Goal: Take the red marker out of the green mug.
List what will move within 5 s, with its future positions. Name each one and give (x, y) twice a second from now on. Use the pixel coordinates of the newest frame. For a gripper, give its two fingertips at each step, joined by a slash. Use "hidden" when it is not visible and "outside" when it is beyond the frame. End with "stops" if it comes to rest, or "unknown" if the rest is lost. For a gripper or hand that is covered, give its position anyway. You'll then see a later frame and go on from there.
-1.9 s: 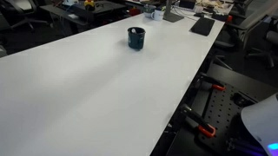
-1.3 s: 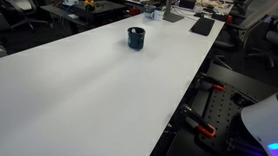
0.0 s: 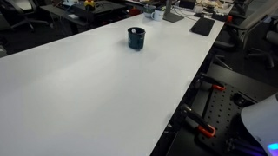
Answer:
gripper: outside outside outside (123, 1)/outside (121, 14)/(101, 10) (129, 16)/(111, 11) (133, 26)/(117, 24) (135, 28)/(120, 25) (137, 28)/(122, 25) (138, 32)/(126, 30) (137, 34)/(130, 34)

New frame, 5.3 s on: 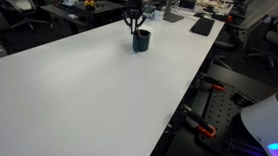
gripper: (135, 34)/(133, 34) (136, 33)/(129, 33) (131, 11)/(113, 12) outside outside (132, 2)/(118, 3) (139, 14)/(126, 16) (146, 23)/(135, 25) (147, 30)/(137, 32) (145, 30)/(136, 32) (143, 32)/(139, 33)

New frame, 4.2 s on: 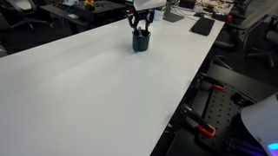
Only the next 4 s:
red marker: (141, 37) (141, 37) (142, 37) (142, 36) (141, 34) (137, 30) (127, 19) (119, 24) (124, 41)
gripper: (146, 30)/(136, 33) (144, 30)/(137, 32) (142, 32)/(139, 33) (142, 32)/(139, 33) (140, 28)/(137, 29) (136, 22)/(133, 24) (126, 7)/(123, 8) (114, 14)/(110, 15) (121, 34)/(118, 36)

